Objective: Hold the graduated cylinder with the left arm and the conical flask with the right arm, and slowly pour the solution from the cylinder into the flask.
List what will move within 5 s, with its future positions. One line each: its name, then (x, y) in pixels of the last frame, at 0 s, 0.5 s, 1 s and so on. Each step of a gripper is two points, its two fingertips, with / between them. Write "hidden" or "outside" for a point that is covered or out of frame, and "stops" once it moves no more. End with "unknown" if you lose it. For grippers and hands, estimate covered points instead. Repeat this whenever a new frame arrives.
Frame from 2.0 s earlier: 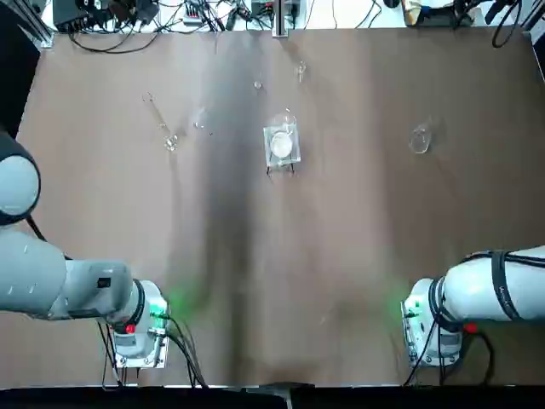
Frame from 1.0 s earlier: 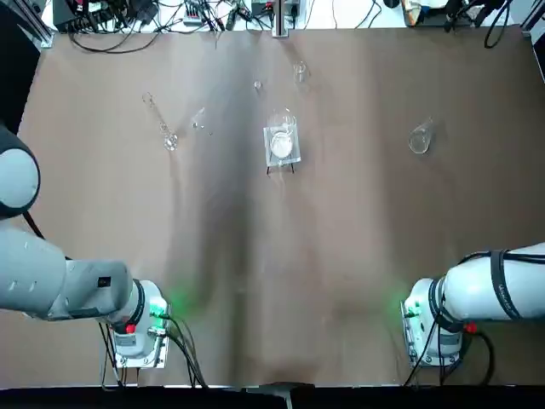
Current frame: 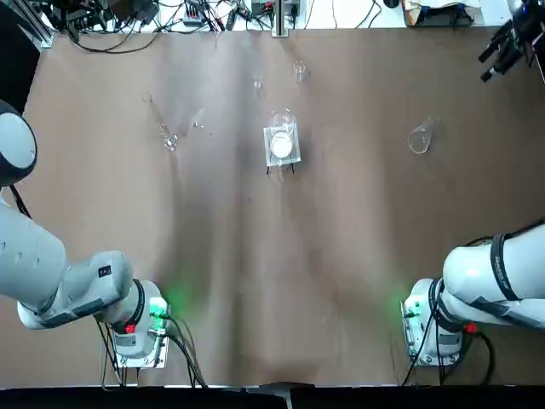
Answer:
left gripper: (102, 22)/(77, 40) (96, 36)/(74, 42) (86, 38)/(85, 51) (100, 54)/(99, 71) (118, 74)/(114, 95) (136, 102)/(128, 124) (149, 110)/(140, 132) (156, 108)/(147, 132) (161, 106)/(150, 130) (165, 108)/(154, 133) (166, 109)/(156, 134)
right gripper: (480, 60)/(484, 79) (463, 80)/(473, 103) (453, 94)/(463, 117) (445, 101)/(455, 125) (438, 108)/(446, 131) (430, 110)/(437, 130) (427, 113)/(434, 132) (427, 114)/(432, 131) stops

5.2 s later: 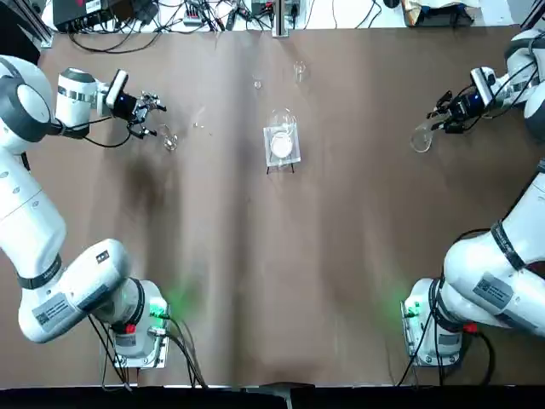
clear glass graduated cylinder: (160, 122) (160, 121) (160, 121) (159, 122) (159, 120) (162, 98) (165, 76) (185, 71) (212, 76) (219, 82) (226, 89)
clear glass conical flask: (424, 135) (434, 121) (444, 108) (443, 94) (436, 82) (427, 76) (419, 70) (419, 68) (420, 68) (414, 66) (408, 64)
left gripper: (166, 109)/(157, 135) (166, 113)/(159, 132) (165, 117)/(161, 129) (165, 116)/(162, 127) (165, 113)/(162, 124) (171, 92)/(167, 104) (177, 70)/(173, 83) (198, 66)/(193, 78) (221, 72)/(216, 83) (228, 79)/(224, 91) (234, 86)/(231, 99)
right gripper: (427, 117)/(432, 129) (436, 101)/(441, 113) (445, 85)/(450, 97) (442, 67)/(448, 79) (433, 57)/(440, 68) (424, 52)/(430, 63) (414, 46)/(421, 58) (412, 45)/(419, 57) (412, 43)/(420, 56) (403, 42)/(411, 54) (394, 40)/(401, 53)

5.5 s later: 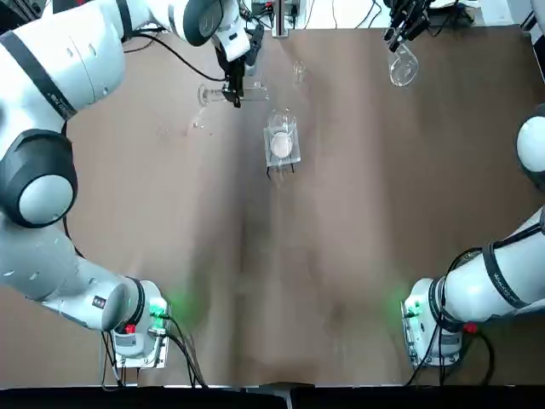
clear glass conical flask: (402, 62) (394, 65) (384, 71) (372, 75) (362, 84) (362, 85) (362, 86) (360, 88) (357, 92) (353, 96) (346, 101)
right gripper: (386, 38)/(393, 51) (376, 44)/(383, 56) (364, 49)/(370, 62) (350, 55)/(356, 67) (339, 63)/(343, 76) (338, 64)/(343, 77) (338, 64)/(343, 77) (337, 67)/(341, 80) (334, 71)/(337, 84) (331, 75)/(333, 88) (324, 80)/(325, 95)

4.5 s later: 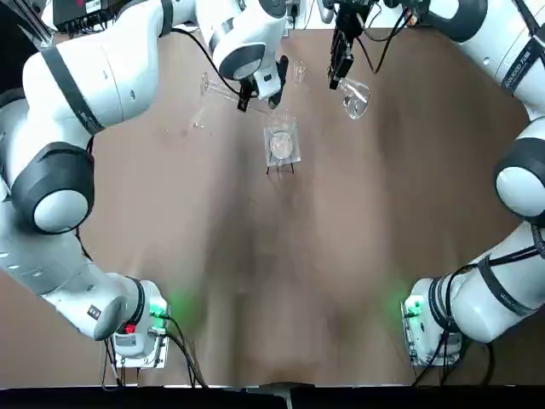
clear glass graduated cylinder: (238, 97) (238, 97) (239, 97) (243, 95) (242, 83) (223, 72) (203, 75) (185, 82) (175, 92) (175, 98) (175, 103)
clear glass conical flask: (353, 96) (345, 101) (341, 105) (339, 109) (333, 113) (331, 114) (329, 115) (327, 115) stops
left gripper: (246, 96)/(242, 112) (246, 95)/(242, 111) (247, 96)/(244, 112) (248, 92)/(249, 107) (249, 78)/(248, 92) (234, 67)/(230, 79) (214, 69)/(209, 80) (194, 75)/(191, 86) (183, 84)/(179, 95) (181, 91)/(178, 102) (182, 96)/(178, 107)
right gripper: (330, 75)/(333, 89) (323, 80)/(325, 95) (321, 84)/(322, 98) (318, 89)/(319, 104) (313, 96)/(313, 111) (311, 97)/(311, 111) (309, 99)/(308, 113) (307, 101)/(307, 115) stops

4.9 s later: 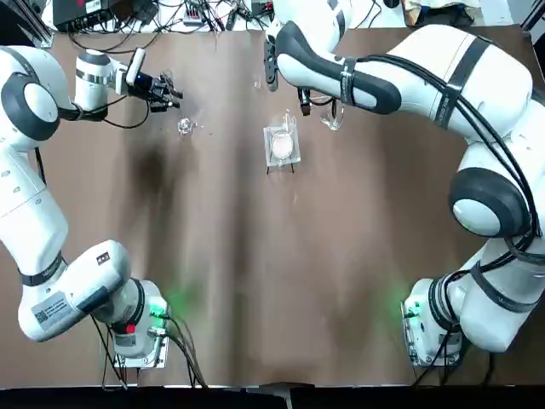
clear glass conical flask: (325, 112) (325, 111) (325, 111) (322, 111) (320, 113) (319, 111) (318, 108) (318, 105) stops
left gripper: (182, 95)/(179, 107) (181, 97)/(177, 109) (179, 90)/(173, 114) (171, 85)/(163, 111) (137, 73)/(129, 101) (121, 44)/(110, 72) (127, 29)/(118, 55) (150, 26)/(147, 51) (136, 44)/(157, 53) (118, 40)/(148, 47) (108, 42)/(140, 48)

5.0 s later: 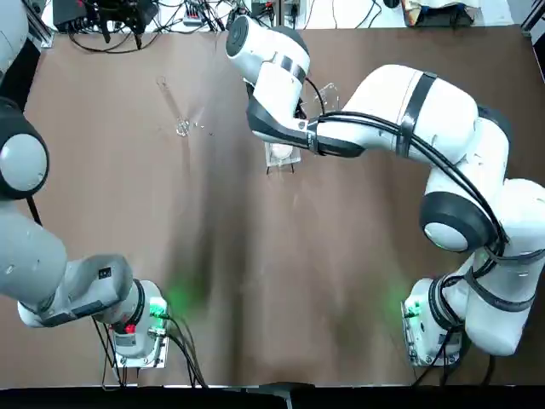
left gripper: (108, 42)/(140, 48) (112, 33)/(143, 38) (113, 27)/(142, 30) (110, 24)/(137, 26) stops

